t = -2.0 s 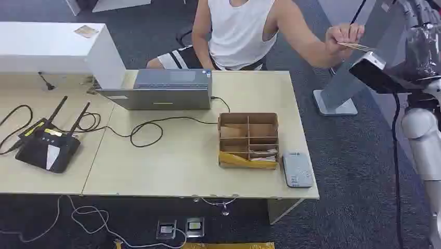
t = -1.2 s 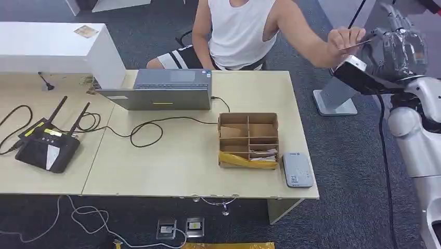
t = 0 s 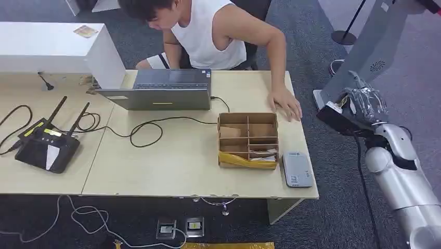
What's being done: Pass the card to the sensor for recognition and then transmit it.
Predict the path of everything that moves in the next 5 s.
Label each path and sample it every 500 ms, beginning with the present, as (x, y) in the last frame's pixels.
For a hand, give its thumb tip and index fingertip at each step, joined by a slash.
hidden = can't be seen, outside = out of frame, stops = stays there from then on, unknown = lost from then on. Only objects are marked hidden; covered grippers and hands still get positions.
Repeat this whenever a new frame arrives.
gold patterned card: (343, 102) (330, 129) (324, 139) (319, 144) (311, 151) (307, 159) (309, 153) (340, 91) (340, 57) hidden (249, 97)
gray card reader: (297, 170) (297, 170) (297, 170) (297, 170) (297, 170) (290, 169) stops
human hand on the left: (274, 111)/(289, 120) (273, 111)/(288, 120) (271, 110)/(286, 120) (265, 107)/(281, 120) (265, 108)/(281, 121) (265, 108)/(280, 121) (265, 108)/(280, 121) (300, 100)/(316, 98) (335, 60)/(341, 50) (303, 73)/(312, 73) (253, 95)/(260, 103)
right robot hand: (346, 107)/(345, 97) (330, 134)/(331, 125) (324, 143)/(326, 134) (320, 147)/(321, 139) (311, 155)/(314, 146) (307, 162)/(308, 153) (311, 155)/(313, 147) (340, 96)/(341, 85) (341, 63)/(340, 51) (322, 76)/(329, 46) (299, 86)/(321, 43)

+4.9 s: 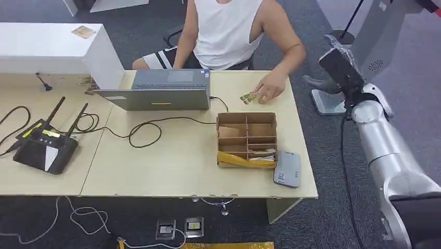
beige card: (263, 151) (263, 151) (263, 151) (263, 151) (263, 151) (263, 151) (263, 151) (264, 147) (265, 145) (270, 133) (295, 85)
human hand on the left: (252, 93)/(260, 101) (256, 102)/(261, 109) (256, 103)/(261, 110) (256, 103)/(262, 110) (256, 104)/(262, 110) (256, 104)/(262, 110) (257, 105)/(262, 110) (258, 105)/(262, 111) (258, 105)/(262, 111) (261, 101)/(267, 107) (276, 84)/(290, 89)
right robot hand: (303, 78)/(327, 36) (285, 116)/(298, 69) (280, 131)/(287, 88) (275, 146)/(276, 107) (271, 157)/(267, 122) (270, 156)/(263, 125) (268, 156)/(261, 126) (271, 150)/(269, 138) (272, 147)/(272, 139) (276, 136)/(277, 126) (297, 89)/(299, 77)

